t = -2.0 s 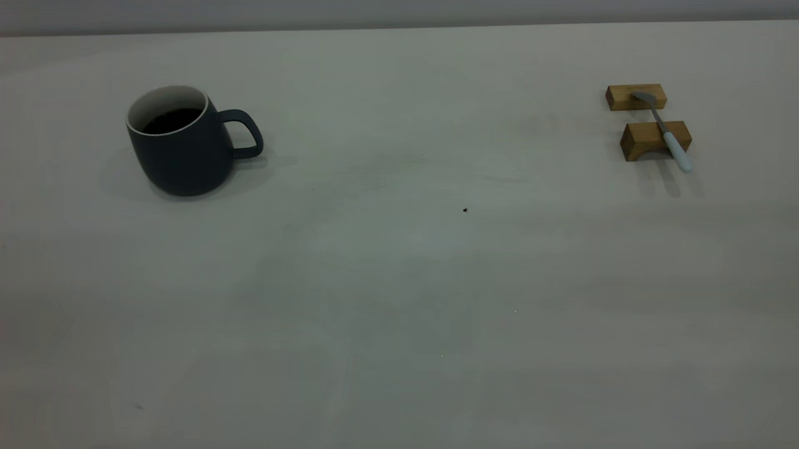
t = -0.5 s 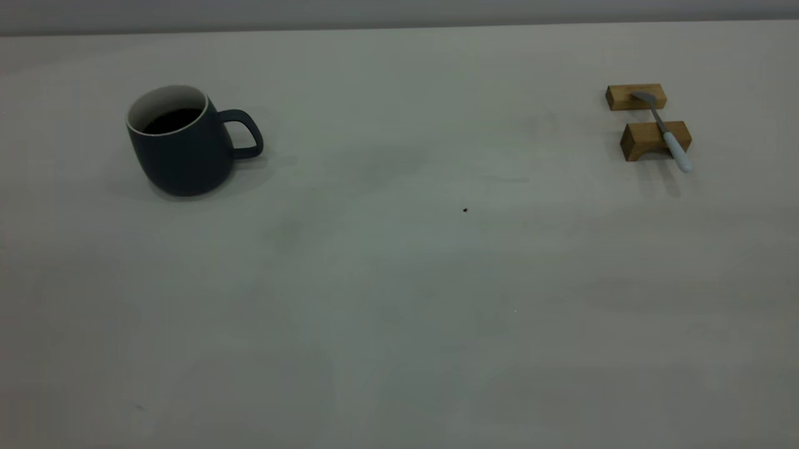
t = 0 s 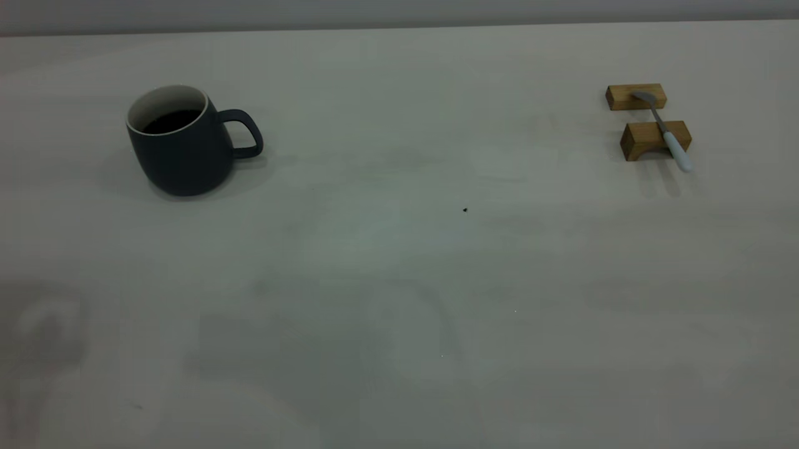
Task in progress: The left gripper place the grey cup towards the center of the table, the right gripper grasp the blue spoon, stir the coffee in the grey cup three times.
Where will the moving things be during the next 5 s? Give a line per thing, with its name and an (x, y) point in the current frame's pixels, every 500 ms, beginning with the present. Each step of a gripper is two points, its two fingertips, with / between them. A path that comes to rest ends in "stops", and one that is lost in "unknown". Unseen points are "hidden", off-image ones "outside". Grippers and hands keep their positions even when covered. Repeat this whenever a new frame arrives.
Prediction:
dark grey cup of coffee: (190, 140) (190, 140) (190, 140) (196, 139) (232, 137) (295, 134) (380, 133) (445, 140) (471, 144) stops
robot's left gripper: outside outside/(27, 63) (57, 59)/(82, 88) (114, 101)/(111, 136) (169, 102)/(157, 139) (245, 104)/(231, 142) (330, 113)/(320, 153) (400, 117)/(393, 160) (417, 106)/(414, 150) (289, 12)/(305, 39) outside

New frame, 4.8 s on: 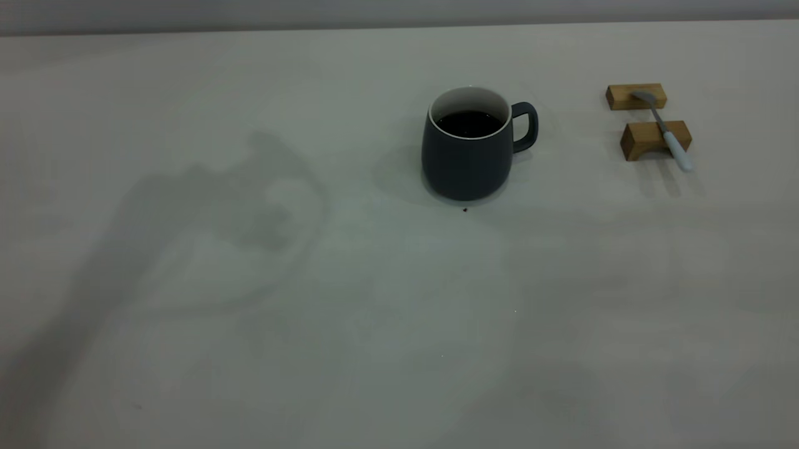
robot's right gripper: outside outside outside outside outside outside outside outside outside (698, 67)/(752, 70) (665, 117)/(717, 118)

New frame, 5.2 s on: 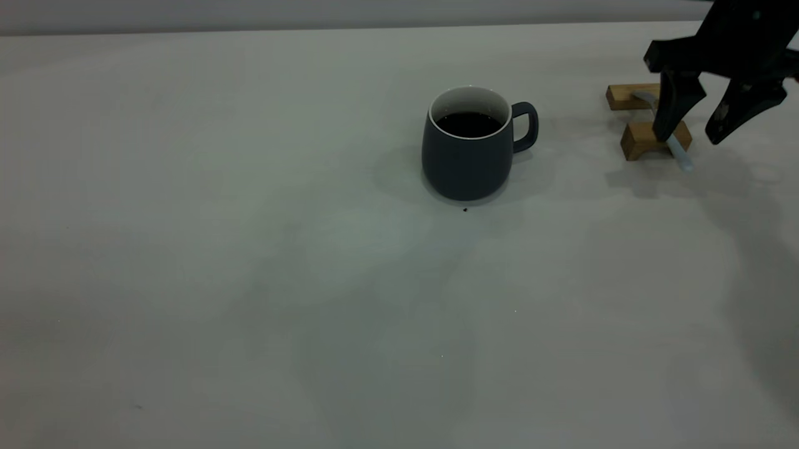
blue-handled spoon: (664, 130) (664, 130) (667, 128) (670, 123) (612, 46) (534, 21) hidden (498, 36) (473, 75) (464, 83) (488, 100)
robot's right gripper: (659, 134)/(710, 135) (647, 151)/(696, 152) (644, 170)/(691, 171) (668, 161)/(678, 161) (602, 76)/(612, 81) outside/(496, 2) outside outside (438, 48)/(436, 54) (446, 45)/(444, 52) (444, 56)/(443, 64)

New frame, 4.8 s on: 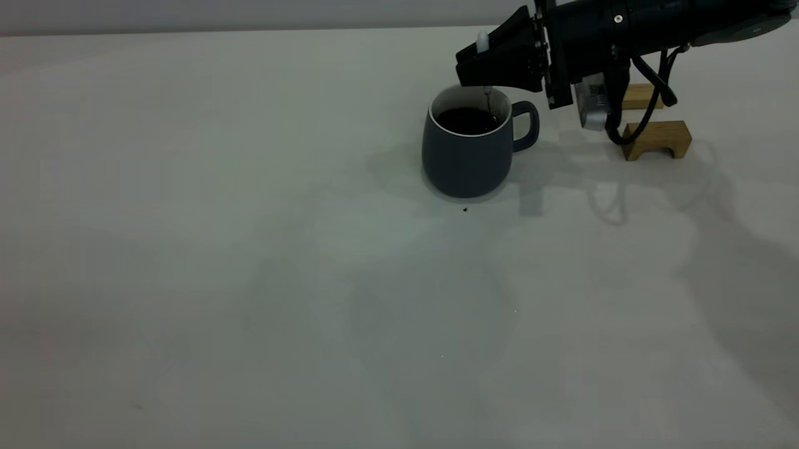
dark grey cup of coffee: (473, 140) (475, 136) (478, 132) (478, 131) (481, 128) stops
blue-handled spoon: (488, 99) (488, 103) (487, 107) (477, 90) (483, 81) (481, 90) (464, 102) (457, 107) stops
robot's right gripper: (460, 65)/(460, 73) (436, 37)/(434, 44) (469, 74)/(469, 82) (430, 45)/(428, 53) (463, 41)/(460, 47) (466, 49)/(465, 67) (477, 12)/(499, 72) outside outside outside outside

